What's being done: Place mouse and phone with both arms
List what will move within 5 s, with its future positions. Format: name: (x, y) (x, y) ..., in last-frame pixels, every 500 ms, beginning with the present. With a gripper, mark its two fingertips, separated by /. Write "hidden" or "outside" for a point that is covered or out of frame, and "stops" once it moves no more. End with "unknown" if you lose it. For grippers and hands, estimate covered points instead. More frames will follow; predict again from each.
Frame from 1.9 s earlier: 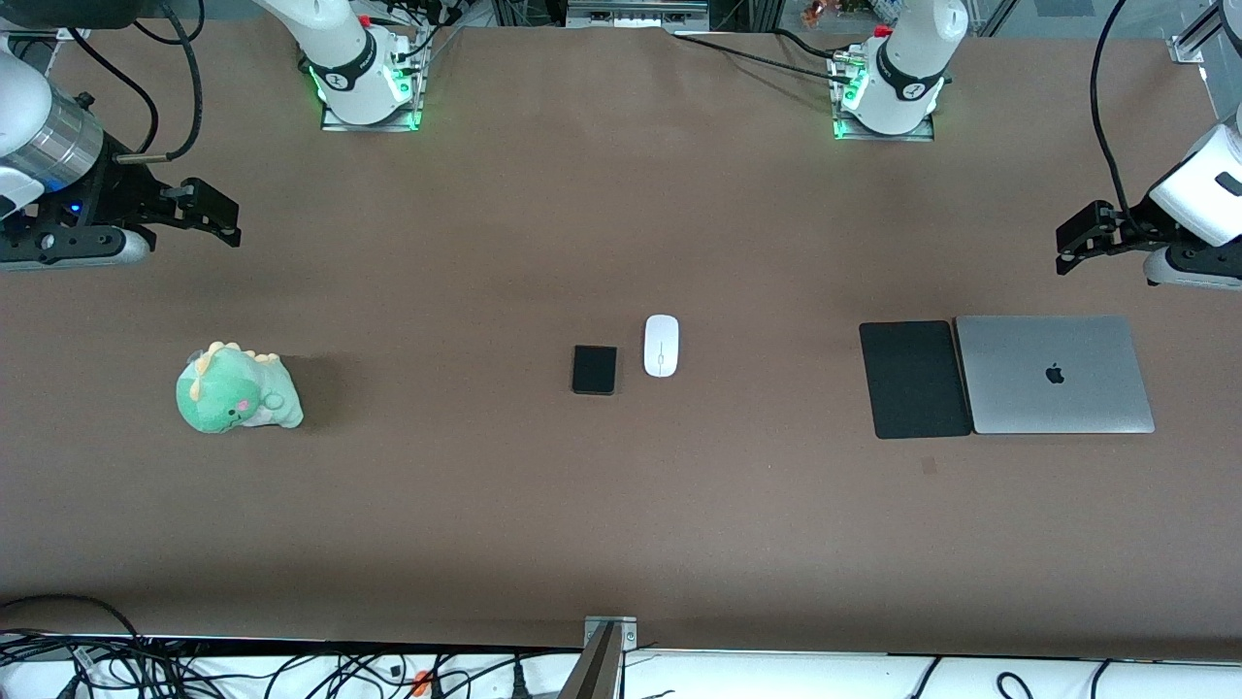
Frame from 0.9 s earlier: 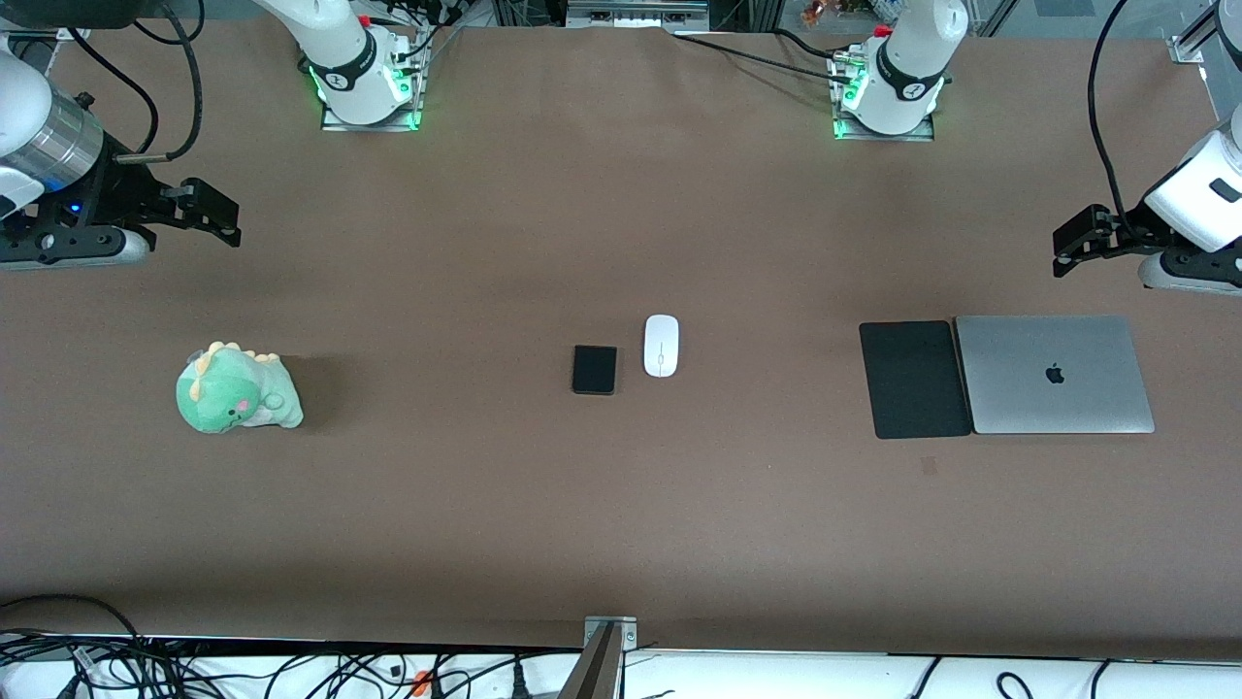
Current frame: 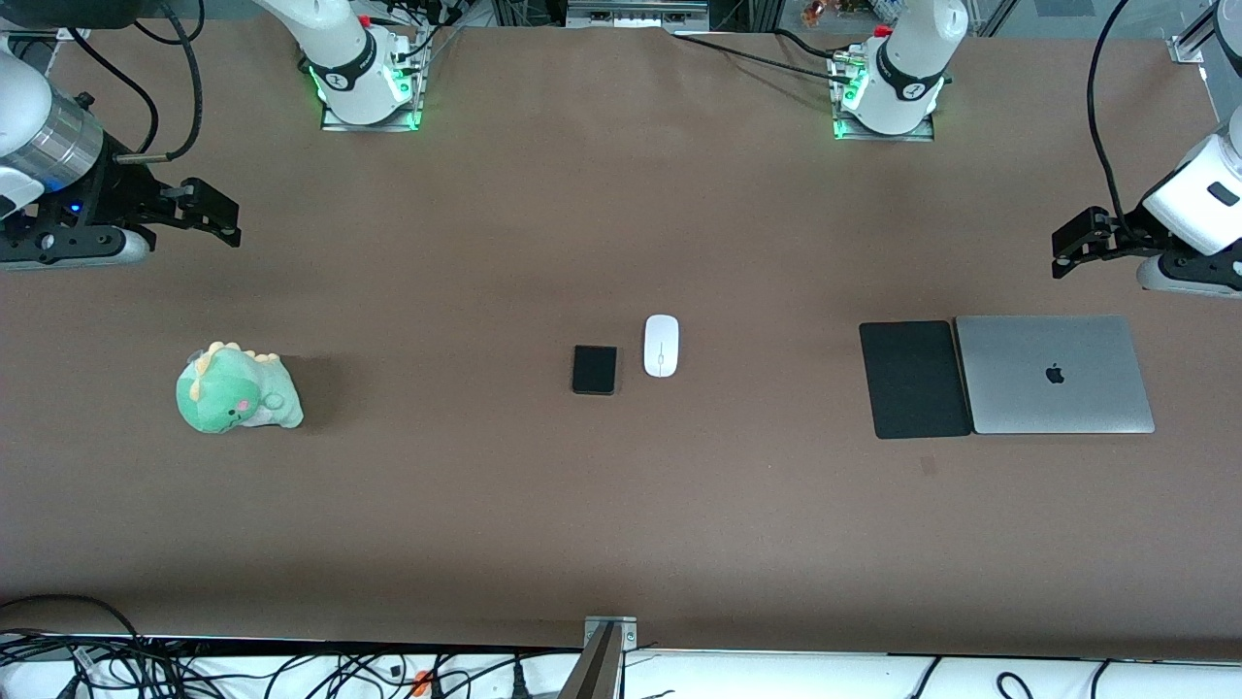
white computer mouse: (662, 346) (662, 346) (662, 346) (662, 346) (662, 346) (662, 346) (662, 346) hidden hidden hidden (951, 371)
robot's left gripper: (1057, 271)/(1139, 281) (1043, 270)/(1121, 280) (1010, 245)/(1084, 258) (893, 238)/(959, 261) (731, 310)/(787, 327) (630, 329)/(680, 340) (636, 340)/(684, 350) (632, 348)/(677, 355) (658, 337)/(690, 341) (807, 362)/(844, 356) (921, 380)/(958, 377)
robot's right gripper: (159, 245)/(235, 241) (159, 245)/(235, 241) (159, 245)/(235, 241) (159, 245)/(236, 241) (159, 245)/(236, 241) (159, 245)/(236, 241) (159, 246)/(235, 242) (164, 252)/(241, 247) (181, 264)/(256, 259) (210, 291)/(282, 284) (345, 317)/(410, 309)

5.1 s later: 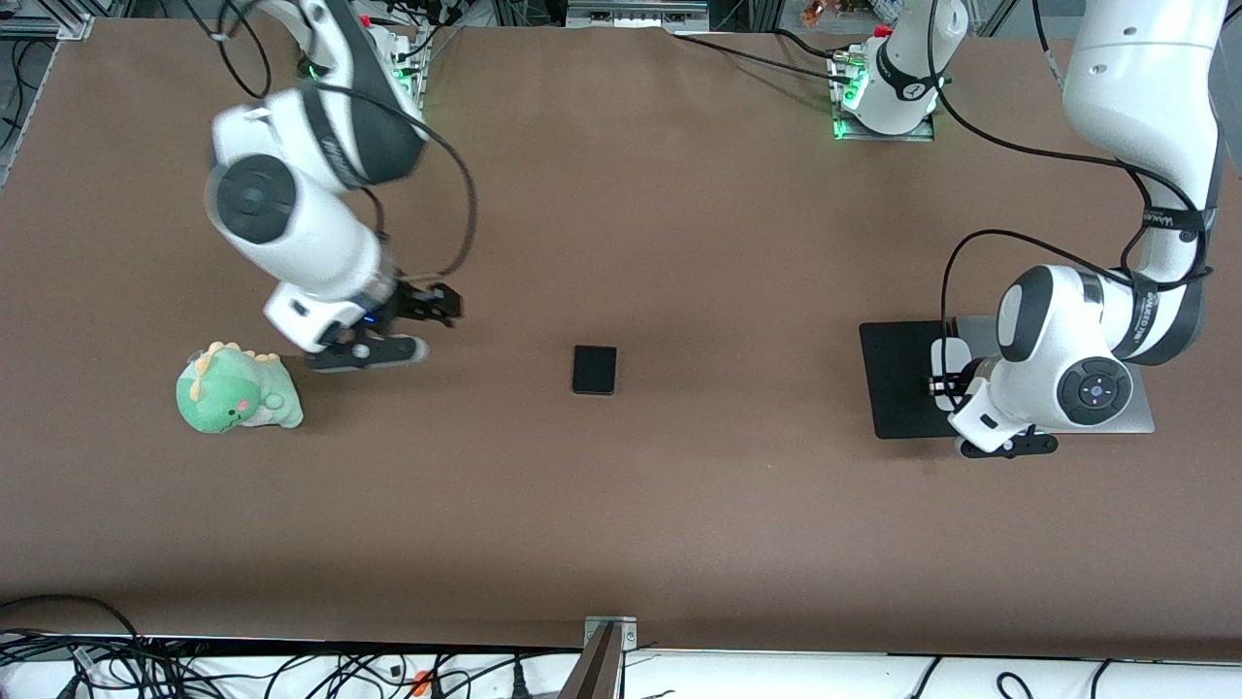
white computer mouse: (951, 371) (925, 385) stops
small black phone: (594, 369) (594, 369) (594, 369) (594, 369) (584, 375) (565, 387) (499, 398) (386, 403) (359, 397) stops
robot's left gripper: (928, 382)/(964, 380) (904, 394)/(936, 394) (895, 394)/(945, 395) (932, 374)/(990, 375) (1017, 340)/(1094, 340) (1047, 333)/(1132, 333) (1036, 322)/(1119, 325) (1025, 272)/(1108, 281) (1032, 256)/(1115, 268) stops
robot's right gripper: (378, 326)/(442, 320) (534, 355)/(586, 358) (565, 356)/(615, 357) (571, 360)/(620, 361) (575, 360)/(623, 361) (576, 366)/(616, 366) (477, 397)/(522, 392) (348, 396)/(392, 390) (339, 386)/(380, 382) (329, 393)/(381, 388) (285, 381)/(343, 377)

